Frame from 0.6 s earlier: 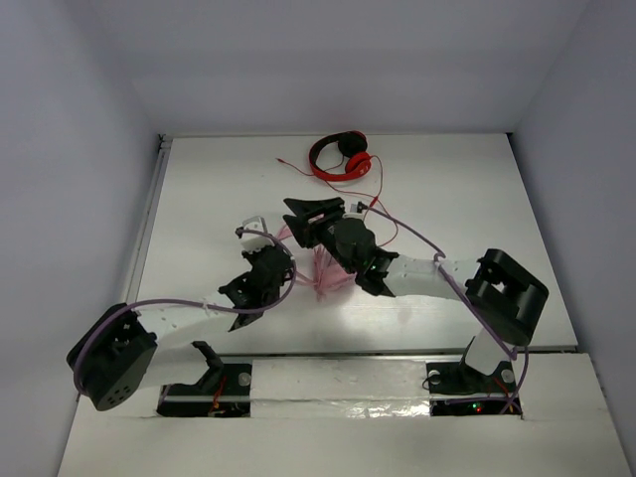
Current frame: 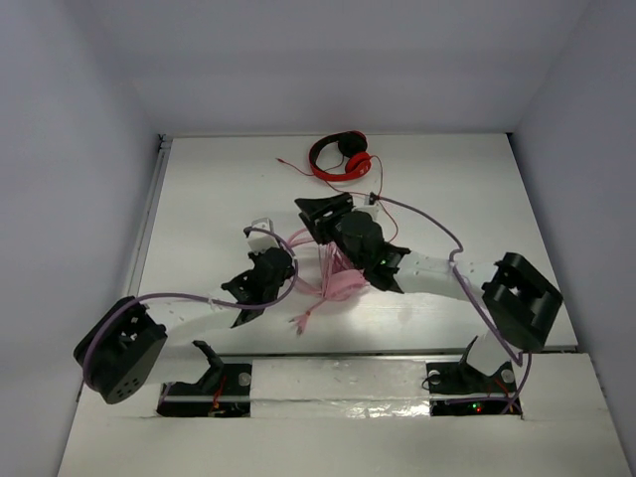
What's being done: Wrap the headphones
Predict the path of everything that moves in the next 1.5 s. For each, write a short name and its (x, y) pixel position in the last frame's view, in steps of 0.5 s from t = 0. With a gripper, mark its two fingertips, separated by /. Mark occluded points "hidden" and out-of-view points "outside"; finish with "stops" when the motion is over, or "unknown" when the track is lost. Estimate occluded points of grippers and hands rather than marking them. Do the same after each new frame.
pink headphones with cable: (328, 266) (338, 262) stops
robot's left gripper: (283, 254)/(288, 253) (300, 250)/(305, 249) (283, 239)/(316, 230) (244, 208)/(278, 200)
robot's right gripper: (298, 200)/(301, 212) (395, 192)/(395, 192) (467, 208)/(482, 226) (524, 219)/(533, 234)

